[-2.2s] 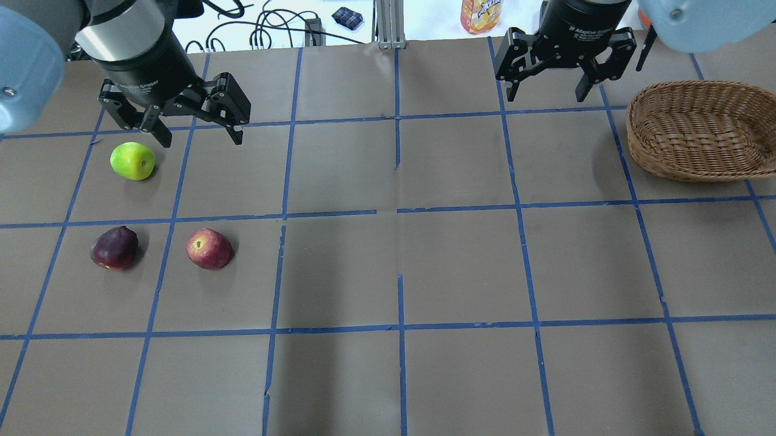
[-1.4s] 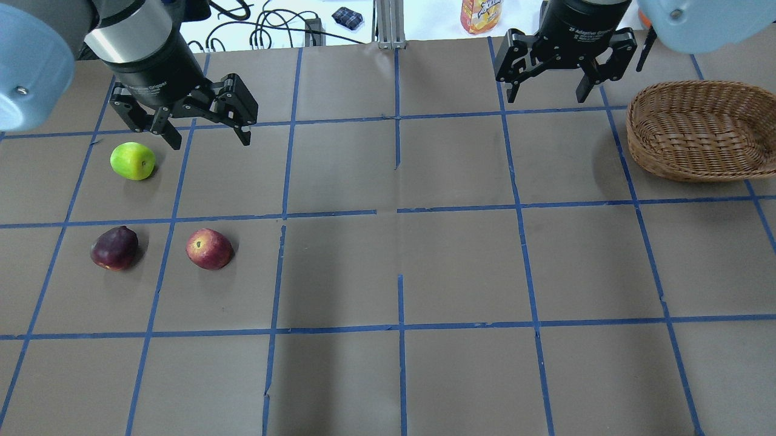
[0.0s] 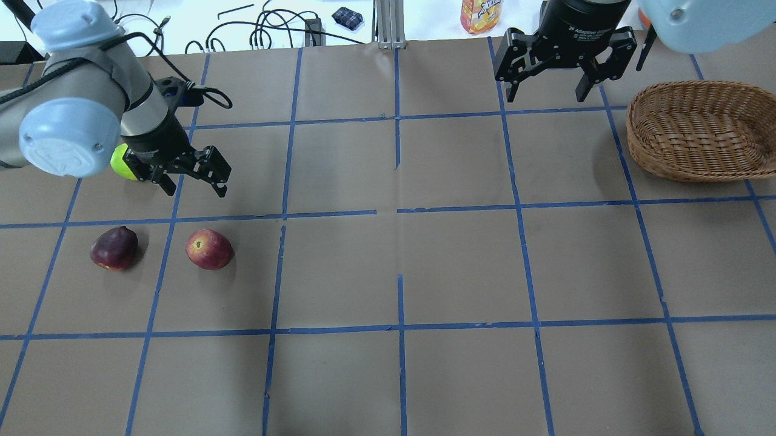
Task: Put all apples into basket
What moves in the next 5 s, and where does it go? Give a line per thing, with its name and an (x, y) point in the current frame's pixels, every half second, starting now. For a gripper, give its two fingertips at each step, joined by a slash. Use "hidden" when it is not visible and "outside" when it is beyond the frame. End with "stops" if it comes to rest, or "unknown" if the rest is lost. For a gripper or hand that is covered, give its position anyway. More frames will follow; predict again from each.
red apple: (210, 249) (209, 249) (207, 248) (237, 227) (347, 199) (411, 214) (418, 215) stops
robot's left gripper: (178, 191)/(226, 192) (183, 227)/(224, 230) (188, 250)/(225, 253) (212, 223)/(245, 225) (332, 199)/(369, 198) (399, 220)/(435, 216) (397, 206)/(441, 201) (297, 168)/(342, 166) (159, 182)/(202, 186) (55, 204)/(94, 215) (75, 235)/(111, 242)
robot's right gripper: (511, 98)/(575, 98) (509, 98)/(572, 98) (508, 97)/(571, 97) (506, 97)/(570, 97) (506, 97)/(570, 98) (506, 99)/(569, 99) (509, 100)/(571, 100) (514, 84)/(579, 84) (473, 110)/(530, 110) (419, 165)/(468, 165) (398, 200)/(442, 200)

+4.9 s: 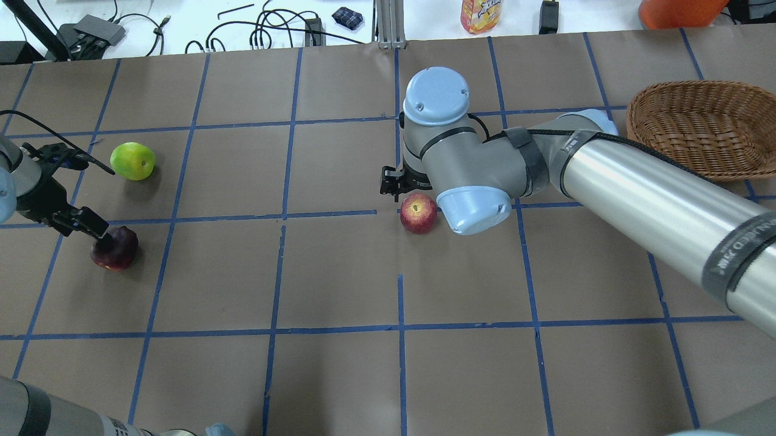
red apple: (418, 213) (418, 213) (417, 213) (474, 182) (545, 144) (617, 107) (706, 95) (749, 109) (748, 111) (740, 111) (740, 111)
dark purple apple: (115, 248) (115, 248) (119, 243) (180, 224) (254, 201) (329, 181) (411, 210) (416, 220) stops
robot's left gripper: (72, 233)/(108, 240) (92, 245)/(125, 249) (109, 247)/(137, 250) (105, 203)/(135, 210) (182, 186)/(214, 191) (312, 179)/(350, 180) (394, 207)/(433, 208) (401, 212)/(445, 214) (352, 160)/(399, 161) (239, 137)/(284, 145) (129, 127)/(168, 138)
robot's right gripper: (400, 198)/(445, 199) (398, 211)/(440, 209) (399, 215)/(439, 212) (407, 193)/(441, 191) (480, 139)/(517, 140) (598, 107)/(635, 103) (688, 94)/(720, 89) (733, 107)/(762, 103) (745, 112)/outside (686, 81)/(726, 73) (515, 88)/(564, 86)

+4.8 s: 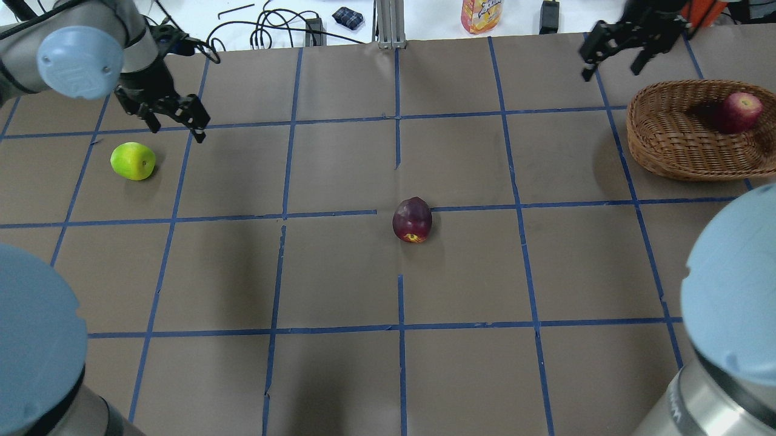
dark purple apple: (412, 220) (412, 220) (412, 220) (412, 220) (417, 218) (460, 181) (585, 120) (633, 115) (677, 112) (702, 113) (700, 109)
green apple: (133, 161) (133, 161) (133, 161) (133, 161) (134, 160) (206, 160) (330, 177) (376, 196) (418, 216) (440, 225) (441, 224)
robot's left gripper: (163, 130)/(205, 139) (111, 125)/(147, 138) (112, 133)/(144, 147) (119, 143)/(150, 156) (129, 148)/(152, 156) (194, 151)/(220, 154) (313, 171)/(344, 165) (410, 209)/(444, 203) (417, 213)/(456, 208) (397, 186)/(442, 179) (296, 153)/(350, 152)
robot's right gripper: (590, 79)/(635, 73) (432, 125)/(482, 126) (390, 191)/(436, 191) (394, 220)/(437, 219) (398, 223)/(436, 221) (436, 183)/(475, 184) (563, 120)/(604, 122) (669, 91)/(706, 84) (693, 95)/(731, 87) (642, 84)/(682, 76) (504, 98)/(552, 95)

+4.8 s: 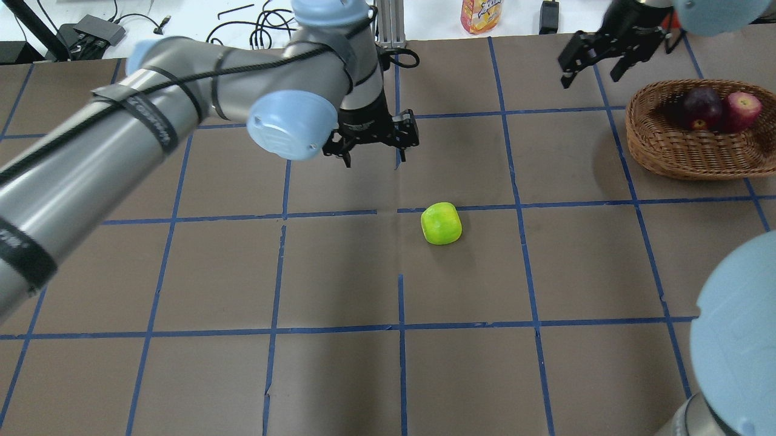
green apple: (441, 224) (441, 224) (441, 224) (441, 224) (463, 200) (532, 153) (637, 124) (666, 122) (659, 128) stops
robot's left gripper: (349, 163)/(399, 158) (204, 152)/(265, 154) (93, 171)/(164, 172) (121, 167)/(189, 161) (160, 164)/(226, 158) (179, 166)/(244, 159) (183, 169)/(248, 162) stops
robot's right gripper: (563, 85)/(609, 80) (440, 132)/(489, 131) (415, 202)/(460, 199) (418, 223)/(461, 221) (432, 211)/(465, 206) (520, 140)/(555, 135) (641, 113)/(672, 105) (654, 116)/(687, 109) (653, 99)/(694, 91) (590, 74)/(641, 62) (526, 68)/(586, 57)

